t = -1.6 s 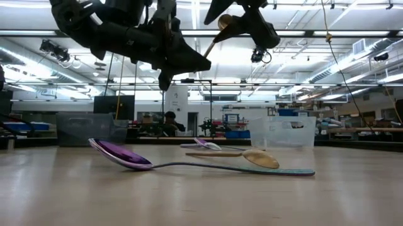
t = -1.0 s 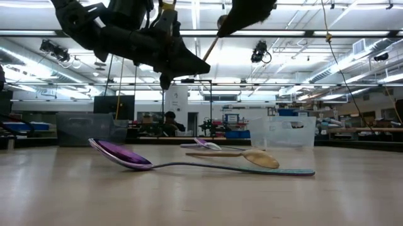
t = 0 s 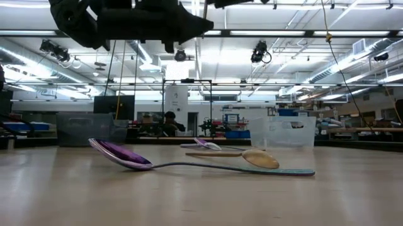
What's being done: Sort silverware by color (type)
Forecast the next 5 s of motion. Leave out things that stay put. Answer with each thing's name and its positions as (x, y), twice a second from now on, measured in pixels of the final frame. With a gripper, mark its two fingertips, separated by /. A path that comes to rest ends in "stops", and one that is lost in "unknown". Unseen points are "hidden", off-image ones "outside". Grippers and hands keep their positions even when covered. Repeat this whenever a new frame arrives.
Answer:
gold spoon: (205, 8) (205, 7) (204, 6) (219, 24) (246, 25) (290, 21) (353, 9) (394, 7) hidden hidden hidden
robot's left gripper: (212, 25)/(213, 25) (212, 26)/(212, 25) (211, 28)/(212, 26) (216, 42)/(219, 36) (217, 63)/(219, 56) (210, 76)/(213, 71) (210, 72)/(213, 69) (212, 66)/(215, 63) (212, 67)/(215, 64) stops
robot's right gripper: (209, 4)/(217, 8) (199, 1)/(204, 5) (199, 3)/(199, 4) (212, 20)/(212, 21) (240, 31)/(240, 32) (278, 28)/(280, 31) (344, 20)/(347, 23) outside outside outside outside

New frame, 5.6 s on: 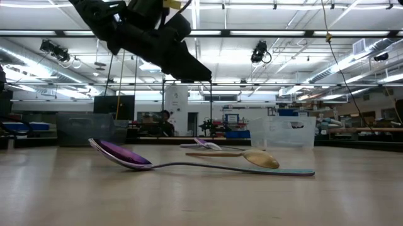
gold spoon: (236, 157) (236, 157) (236, 157) (236, 157) (236, 157) (236, 157) (234, 157) (220, 158) (221, 130) (227, 70) (225, 22)
robot's left gripper: (210, 77)/(211, 74) (203, 89)/(201, 85) (198, 89)/(192, 84) (197, 89)/(191, 84) (222, 98)/(215, 99) (241, 129)/(231, 130) (239, 153)/(226, 157) (223, 169)/(219, 171) (226, 147)/(225, 147) (248, 53)/(247, 53) outside
robot's right gripper: outside outside (352, 84)/(357, 93) (313, 86)/(318, 94) (289, 66)/(293, 76) (302, 59)/(306, 70) (302, 59)/(306, 69) (301, 59)/(305, 70) (286, 58)/(290, 67) outside/(266, 4) outside

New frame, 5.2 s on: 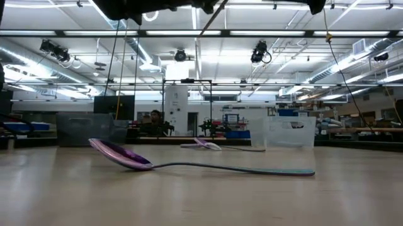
gold spoon: (224, 3) (215, 3) (222, 3) (225, 4) (236, 7) (263, 23) (333, 44) (370, 46) (395, 41) hidden hidden
robot's left gripper: outside outside outside outside outside (212, 10)/(209, 0) (199, 34)/(194, 26) stops
robot's right gripper: outside outside/(235, 1) outside outside (234, 0)/(234, 2) (256, 33)/(256, 36) (309, 46)/(310, 51) outside outside outside outside

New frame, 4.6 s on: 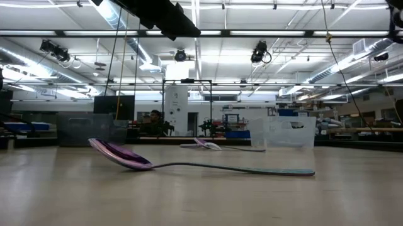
robot's left gripper: (199, 34)/(194, 28) (199, 35)/(194, 28) (199, 34)/(194, 28) (199, 34)/(194, 28) (199, 35)/(194, 28) (199, 35)/(194, 28) (186, 43)/(178, 35) (165, 45)/(153, 35) (145, 36)/(128, 21) (162, 30)/(148, 17) (147, 65)/(134, 55)
robot's right gripper: outside outside outside outside outside outside outside outside outside (296, 33)/(297, 46) (250, 26)/(251, 34)

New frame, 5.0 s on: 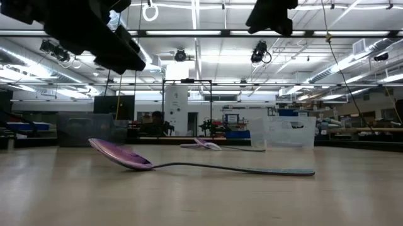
lavender-handled spoon: (200, 146) (200, 146) (200, 146) (200, 146) (200, 146) (200, 146) (200, 146) (200, 146) (200, 146) (184, 147) (181, 147)
robot's left gripper: (145, 67)/(132, 56) (135, 70)/(121, 58) (149, 73)/(141, 64) (150, 73)/(142, 65) (153, 70)/(144, 62) (156, 72)/(149, 66) (155, 73)/(147, 68) (155, 73)/(147, 68) (155, 73)/(147, 68) (154, 76)/(145, 72) (155, 77)/(147, 72)
robot's right gripper: (248, 26)/(250, 33) (237, 35)/(239, 40) (214, 65)/(217, 68) (208, 100)/(211, 101) (204, 106)/(208, 108) (207, 118)/(212, 119) (217, 132)/(223, 132) (230, 147)/(235, 146) (234, 151)/(238, 150) stops

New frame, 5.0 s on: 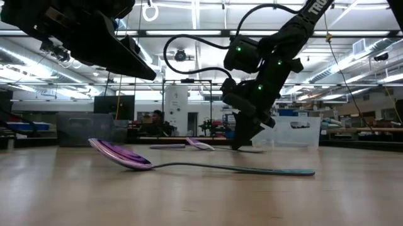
lavender-handled spoon: (181, 147) (181, 147) (181, 147) (181, 147) (181, 147) (179, 147) (177, 147) (174, 148) stops
robot's right gripper: (236, 150)/(236, 150) (234, 144)/(235, 144) (223, 137)/(228, 136) (233, 152)/(238, 151) (237, 156)/(239, 155) (237, 150)/(237, 150) (232, 141)/(232, 141) (220, 139)/(224, 139) (212, 158)/(217, 156) (215, 152)/(216, 152) (219, 148)/(220, 148)

